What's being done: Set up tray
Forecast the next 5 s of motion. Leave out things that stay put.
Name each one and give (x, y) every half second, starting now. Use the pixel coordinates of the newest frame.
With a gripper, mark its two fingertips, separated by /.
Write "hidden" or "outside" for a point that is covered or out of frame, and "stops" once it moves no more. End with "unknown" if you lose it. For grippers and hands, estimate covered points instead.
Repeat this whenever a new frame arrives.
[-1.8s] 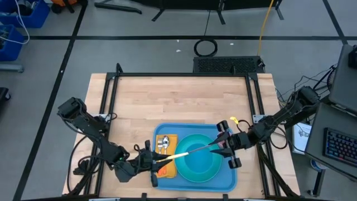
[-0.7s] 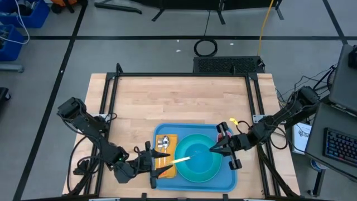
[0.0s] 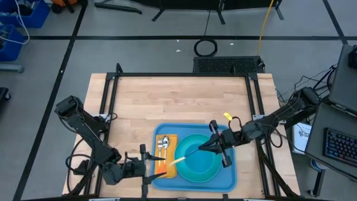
knife with cream handle: (185, 157) (179, 159) (172, 156) (171, 156) (171, 156) (171, 156) (171, 155) (171, 154) stops
robot's left gripper: (166, 159)/(167, 173) (166, 159)/(167, 173) (159, 166)/(159, 180) stops
robot's right gripper: (199, 147)/(199, 147) (187, 146)/(187, 146) (174, 140)/(174, 140) (170, 140)/(170, 140) (170, 140)/(170, 140) (170, 140)/(170, 140) (170, 137)/(170, 137) (171, 134)/(171, 134) (173, 132)/(173, 132) stops

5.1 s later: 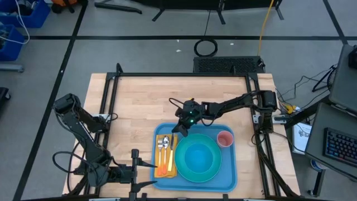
robot's left gripper: (158, 167)/(158, 181) (158, 167)/(158, 181) (158, 167)/(158, 181) (158, 167)/(158, 181) (158, 167)/(158, 181) (158, 167)/(158, 181) (158, 167)/(158, 181) (158, 167)/(158, 181) (158, 167)/(158, 181) (162, 161)/(162, 175) (164, 162)/(164, 163)
robot's right gripper: (173, 131)/(173, 131) (174, 131)/(174, 131) (175, 130)/(175, 130) (174, 130)/(174, 130) (174, 131)/(175, 129) (174, 131)/(175, 129) (174, 131)/(175, 129) (174, 131)/(175, 128) (171, 132)/(172, 128) (181, 134)/(181, 134) (194, 137)/(194, 137)

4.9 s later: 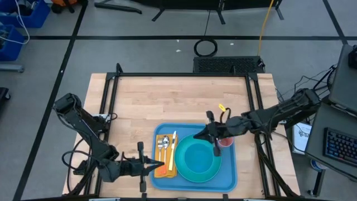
robot's left gripper: (165, 163)/(165, 163) (156, 155)/(156, 155) (144, 142)/(144, 142) (137, 135)/(137, 135) stops
robot's right gripper: (192, 136)/(192, 136) (205, 137)/(205, 137) (220, 137)/(220, 137) (228, 133)/(228, 133) stops

